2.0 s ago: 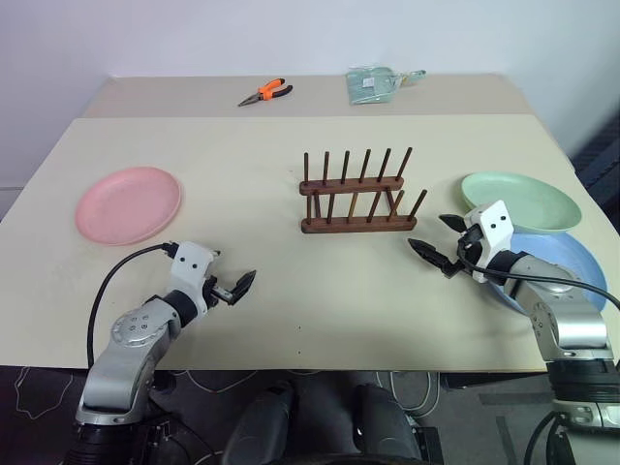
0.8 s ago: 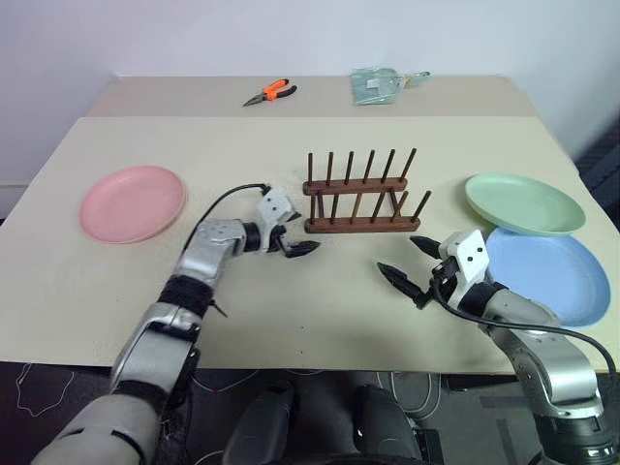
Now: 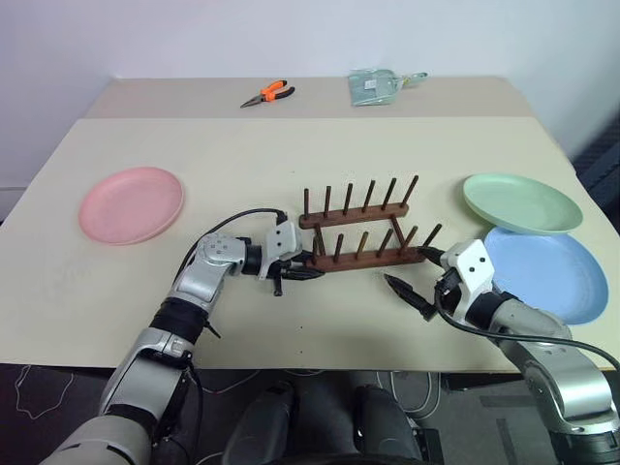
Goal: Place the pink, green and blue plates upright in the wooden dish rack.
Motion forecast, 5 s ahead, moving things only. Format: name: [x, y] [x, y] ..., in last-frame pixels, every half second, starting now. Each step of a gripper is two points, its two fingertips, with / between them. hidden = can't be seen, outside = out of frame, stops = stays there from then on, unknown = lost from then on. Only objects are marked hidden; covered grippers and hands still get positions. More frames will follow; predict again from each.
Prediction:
wooden dish rack: [365, 230] [353, 232] [366, 230] [360, 212] stops
pink plate: [131, 205] [118, 214] [135, 208] [129, 211] [122, 213] [126, 209] [146, 200] [244, 125] [358, 109] [395, 108] [424, 85]
green plate: [522, 203] [506, 197] [522, 203] [513, 201] stops
blue plate: [544, 274] [530, 265] [544, 273] [538, 269] stops
left gripper: [325, 273]/[315, 255] [290, 280]/[281, 257] [328, 276]/[325, 272] [321, 250]/[317, 247] [185, 188]/[150, 199] [98, 239]/[91, 238] [115, 234]/[108, 233] [193, 147]/[188, 141] [294, 119]/[293, 112] [280, 85]/[239, 96] [295, 187]/[267, 168]
right gripper: [384, 274]/[417, 249] [414, 288]/[434, 268] [407, 269]/[412, 265] [403, 250]/[408, 246] [342, 274]/[370, 241] [325, 282]/[350, 245] [330, 277]/[354, 242] [333, 232]/[352, 201] [331, 176]/[334, 180] [363, 167]/[366, 172] [419, 98]/[428, 97]

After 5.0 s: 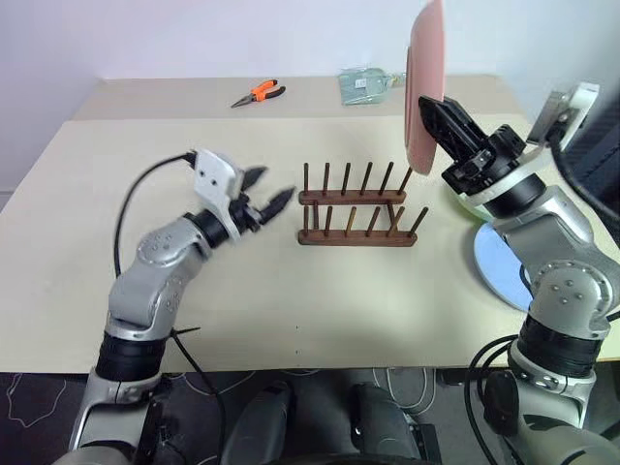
pink plate: [424, 85] [420, 126] [420, 129] [423, 148] [433, 166] [440, 184] [438, 183] stops
green plate: [511, 201] [510, 197] [510, 197] [510, 197] [510, 197] [511, 197] [516, 190] [535, 140] [531, 54] [408, 120] [374, 153]
left gripper: [295, 187]/[267, 168] [331, 238]/[311, 210] [334, 245]/[312, 218] [335, 250]/[313, 224] [336, 253]/[315, 226] [340, 255]/[319, 227] [338, 257]/[317, 229] [333, 255]/[312, 227] [314, 242]/[291, 215] [303, 243]/[281, 218] [303, 244]/[281, 220]
right gripper: [419, 98]/[428, 97] [421, 124]/[429, 125] [425, 127]/[432, 129] [434, 154]/[447, 149] [454, 206]/[481, 182] [465, 229]/[500, 191] [516, 199]/[517, 205] [532, 162]/[534, 166] [535, 60]/[542, 58] [398, 140]/[407, 140] [362, 172]/[381, 165]

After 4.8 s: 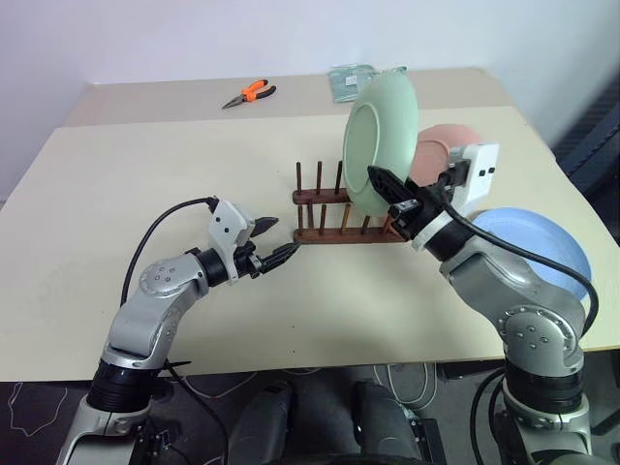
green plate: [381, 143] [363, 168] [368, 173] [366, 173] [363, 173] [359, 172] [354, 172] [351, 171] [351, 171] [357, 172] [360, 172]
blue plate: [528, 258] [530, 258] [534, 262] [553, 203] [572, 144] [459, 87] [325, 85] [306, 144] [302, 166] [307, 174] [308, 174]
left gripper: [300, 243]/[279, 219] [306, 245]/[285, 222] [315, 251]/[294, 226] [319, 251]/[297, 225] [323, 250]/[301, 225] [294, 250]/[272, 228] [265, 253]/[242, 232] [269, 257]/[246, 236] [275, 257]/[253, 236] [294, 264]/[273, 241] [313, 268]/[293, 244]
right gripper: [368, 167]/[376, 168] [354, 181]/[389, 161] [486, 201]/[529, 173] [504, 179]/[535, 162] [521, 157]/[542, 150] [441, 79]/[456, 79] [335, 45]/[347, 47] [302, 107]/[314, 106] [291, 102]/[322, 93] [412, 102]/[431, 93] [470, 148]/[475, 141]

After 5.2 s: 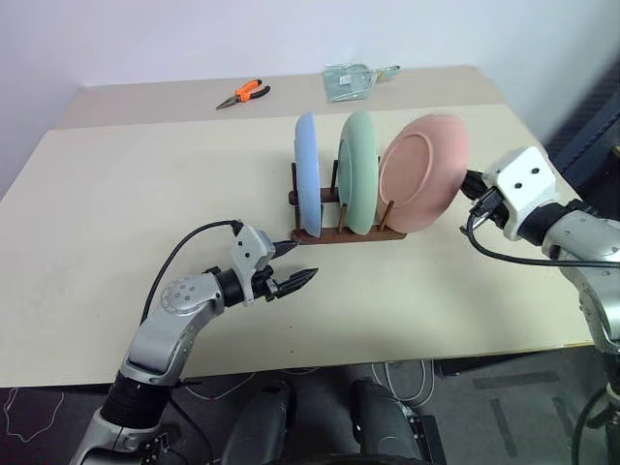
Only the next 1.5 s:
pink plate: [422, 173] [419, 171] [410, 171] [404, 170]
left gripper: [319, 268]/[298, 243] [316, 272]/[295, 248] [294, 266]/[272, 244] [261, 258]/[237, 238]
right gripper: [453, 177]/[457, 171] [445, 171]/[449, 165] [450, 182]/[454, 177] [467, 206]/[471, 202]

